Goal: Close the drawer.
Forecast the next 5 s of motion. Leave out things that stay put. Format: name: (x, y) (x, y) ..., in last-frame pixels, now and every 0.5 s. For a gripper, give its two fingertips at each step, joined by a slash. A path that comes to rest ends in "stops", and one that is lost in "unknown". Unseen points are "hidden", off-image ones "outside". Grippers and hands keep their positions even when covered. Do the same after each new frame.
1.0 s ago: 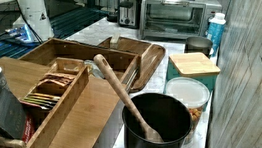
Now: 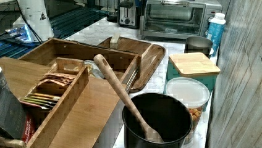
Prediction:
wooden drawer: (83, 67) (83, 67) (83, 67) (83, 67) (83, 67) (82, 67) (79, 72) (76, 76) (67, 85) hidden hidden
black robot gripper: outside outside (121, 47)/(122, 45) (116, 48)/(118, 46) (109, 49)/(111, 47) (103, 51)/(105, 49) (101, 54)/(102, 52) (98, 57)/(100, 55) (90, 65)/(92, 63) (85, 69)/(87, 67) (82, 72)/(84, 70)

